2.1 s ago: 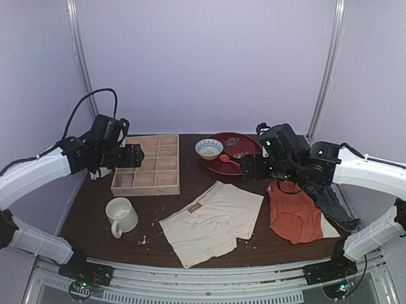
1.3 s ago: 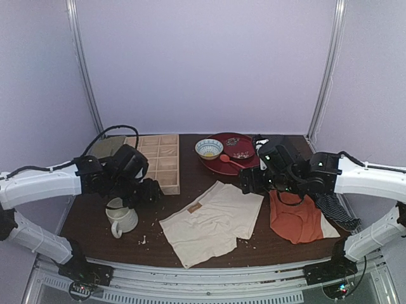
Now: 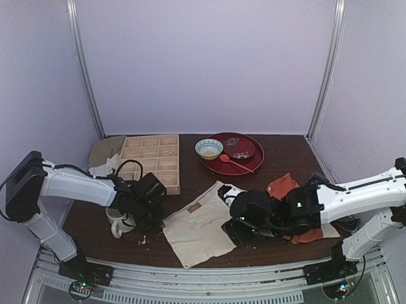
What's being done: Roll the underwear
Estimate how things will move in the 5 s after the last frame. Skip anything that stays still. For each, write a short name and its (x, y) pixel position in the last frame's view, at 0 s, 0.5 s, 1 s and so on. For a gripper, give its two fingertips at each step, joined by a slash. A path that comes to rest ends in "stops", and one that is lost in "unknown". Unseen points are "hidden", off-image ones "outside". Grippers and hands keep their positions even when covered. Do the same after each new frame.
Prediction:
cream underwear: (212, 222) (212, 222) (212, 222) (211, 222) (210, 222) (213, 220) (220, 214) (227, 209) (232, 205) stops
left gripper: (164, 221)/(162, 227) (164, 221)/(162, 227) (164, 223)/(162, 226) (162, 222)/(161, 225) (161, 221)/(159, 224) (170, 201)/(168, 204) (193, 188)/(191, 190) (211, 178)/(209, 180) (226, 173)/(225, 175) (234, 172)/(232, 174) (235, 173)/(233, 175)
right gripper: (223, 229)/(237, 245) (184, 262)/(193, 271) (180, 264)/(187, 271) (181, 265)/(186, 270) (183, 266)/(185, 269) (193, 255)/(196, 257) (224, 233)/(227, 236) (240, 216)/(242, 219) (250, 211)/(252, 214) (255, 210)/(257, 213) (257, 210)/(259, 213)

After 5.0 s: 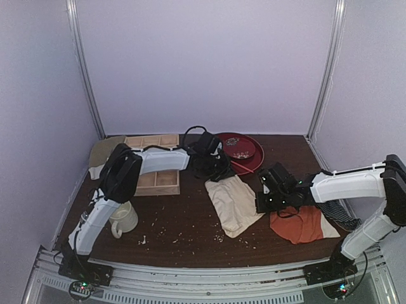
cream underwear: (234, 205) (235, 203) (236, 203) (236, 203) (235, 203) (235, 204) (234, 210) (218, 219) (207, 217) stops
left gripper: (235, 173)/(233, 175) (236, 167)/(232, 174) (232, 166)/(226, 174) (227, 190)/(217, 197) (220, 192)/(210, 200) (226, 187)/(215, 195) (225, 202)/(215, 209) (210, 215)/(200, 217) (201, 208)/(190, 209) stops
right gripper: (257, 210)/(259, 213) (259, 205)/(261, 211) (255, 194)/(259, 201) (253, 194)/(257, 200) (253, 196)/(257, 202) (254, 194)/(259, 201) (259, 190)/(264, 197) (255, 194)/(261, 201) (240, 202)/(245, 209) (221, 192)/(225, 197) (225, 195)/(227, 198)

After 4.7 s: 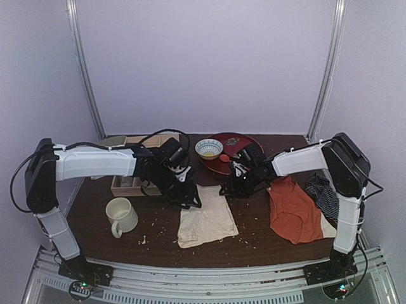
cream underwear: (207, 217) (209, 218) (213, 219) (220, 220) (220, 221) (219, 219) stops
left gripper: (200, 206)/(188, 208) (199, 204)/(189, 205) (204, 200)/(195, 201) (219, 194)/(211, 196) (230, 190)/(221, 193) (227, 191)/(218, 194) (240, 212)/(231, 218) (245, 239)/(236, 247) (248, 248)/(239, 254) (247, 250)/(240, 255) (244, 251)/(240, 253)
right gripper: (220, 192)/(223, 196) (229, 197)/(231, 200) (240, 201)/(242, 203) (252, 202)/(254, 204) (255, 200)/(258, 203) (258, 201)/(262, 206) (260, 201)/(265, 207) (270, 195)/(275, 201) (270, 196)/(276, 202) stops

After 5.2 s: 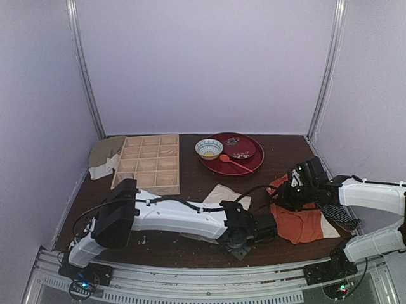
cream underwear: (219, 218) (219, 217) (219, 217) (218, 217) (216, 216) (213, 215) (207, 215) (201, 215) (197, 216) (193, 217) (190, 218)
left gripper: (242, 250)/(239, 252) (240, 242)/(237, 245) (239, 240)/(236, 243) (238, 241)/(235, 244) (233, 237)/(230, 239) (224, 234)/(221, 237) (211, 230)/(209, 233) (199, 230)/(197, 233) (192, 230)/(189, 233) (186, 232)/(183, 235) (179, 231)/(177, 233)
right gripper: (270, 198)/(276, 205) (263, 202)/(269, 208) (254, 202)/(259, 209) (249, 200)/(252, 203) (247, 197)/(250, 200) (241, 189)/(243, 191) (228, 183)/(230, 186) (216, 184)/(218, 186) (208, 185)/(210, 188) (202, 187)/(204, 190) (196, 187)/(198, 190)

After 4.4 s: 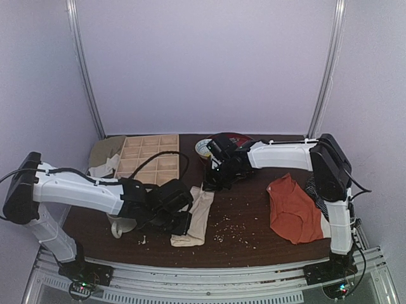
cream underwear: (193, 217) (190, 218) (187, 218) (184, 219) (184, 220) (184, 220) (184, 220) (185, 220) (186, 220) (185, 220) (180, 220)
left gripper: (187, 232)/(184, 235) (180, 231)/(177, 234) (173, 230)/(171, 232) (168, 227)/(166, 231) (167, 224)/(165, 231) (176, 222)/(171, 231) (185, 223)/(179, 231) (185, 220)/(179, 228) (186, 224)/(180, 231) (183, 220)/(176, 228) (176, 221)/(169, 228)
right gripper: (202, 187)/(204, 190) (197, 187)/(199, 190) (191, 187)/(193, 190) (187, 189)/(189, 191) (184, 192)/(186, 195) stops

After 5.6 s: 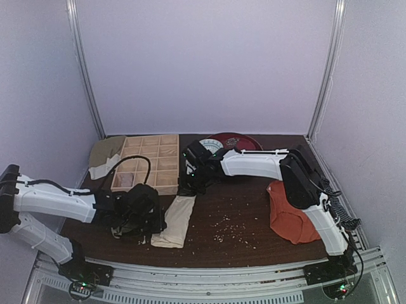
cream underwear: (175, 221) (173, 221) (173, 221) (173, 219) (173, 219) (173, 219) (177, 222) (195, 233) (199, 239) stops
left gripper: (166, 225)/(160, 233) (163, 227)/(158, 234) (165, 223)/(160, 230) (167, 210)/(162, 218) (181, 219)/(175, 226) (181, 222)/(176, 229) (181, 221)/(175, 228) (184, 210)/(177, 216) (184, 215)/(176, 220) (187, 240)/(169, 247) (187, 250)/(166, 257)
right gripper: (178, 193)/(180, 196) (176, 194)/(180, 197) (176, 191)/(183, 196) (185, 186)/(191, 189) (193, 190)/(199, 193) (185, 191)/(191, 195) (195, 200)/(198, 202) (221, 217)/(224, 220) (224, 212)/(230, 217) (233, 197)/(240, 202) (238, 191)/(245, 198)

